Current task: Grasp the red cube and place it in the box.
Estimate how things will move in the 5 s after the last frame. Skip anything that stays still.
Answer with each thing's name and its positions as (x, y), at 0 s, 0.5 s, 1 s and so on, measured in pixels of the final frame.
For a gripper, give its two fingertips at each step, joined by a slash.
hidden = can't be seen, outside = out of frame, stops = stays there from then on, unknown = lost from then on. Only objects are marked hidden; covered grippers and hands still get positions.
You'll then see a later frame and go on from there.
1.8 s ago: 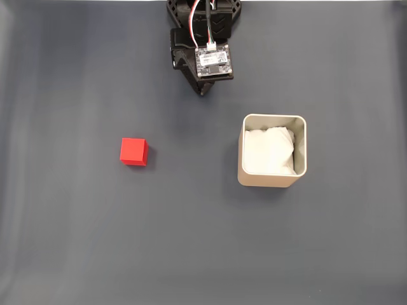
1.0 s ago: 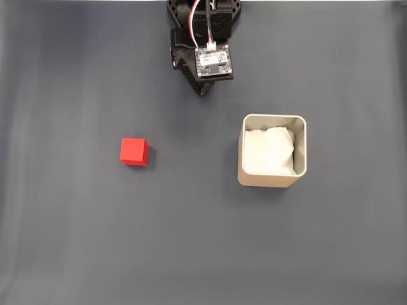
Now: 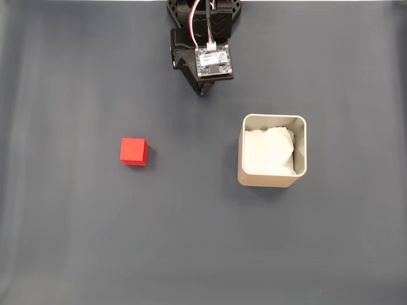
black robot gripper: (200, 95)/(203, 95) (200, 95)/(202, 95) (200, 104)/(204, 105) (193, 112)/(199, 114) (163, 113)/(171, 116) (132, 114)/(143, 118) (123, 121)/(152, 127) (114, 128)/(160, 135) (117, 138)/(166, 144) (117, 144)/(167, 151) (118, 147)/(168, 153)

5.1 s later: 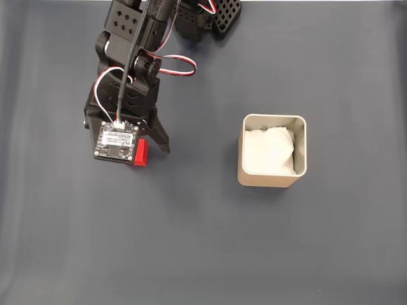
red cube: (134, 152) (134, 152) hidden (155, 138) (197, 123) (230, 126) (259, 131) (268, 135) (270, 137) (262, 159) (261, 158)
black robot gripper: (118, 147)/(169, 153) (117, 149)/(149, 156) (119, 151)/(144, 156) (141, 142)/(167, 143) (182, 127)/(215, 125) (216, 134)/(247, 126) (246, 142)/(276, 128) (256, 147)/(286, 132) (256, 149)/(287, 134) (256, 149)/(299, 129) (256, 148)/(301, 123)

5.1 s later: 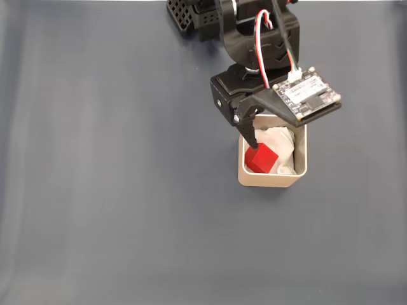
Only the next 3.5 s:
black robot gripper: (256, 148)/(301, 122) (223, 157)/(228, 155) (176, 132)/(182, 133) (181, 122)/(187, 123) (187, 111)/(192, 113) (193, 100)/(196, 102) (194, 98)/(197, 99) (195, 95)/(198, 96)

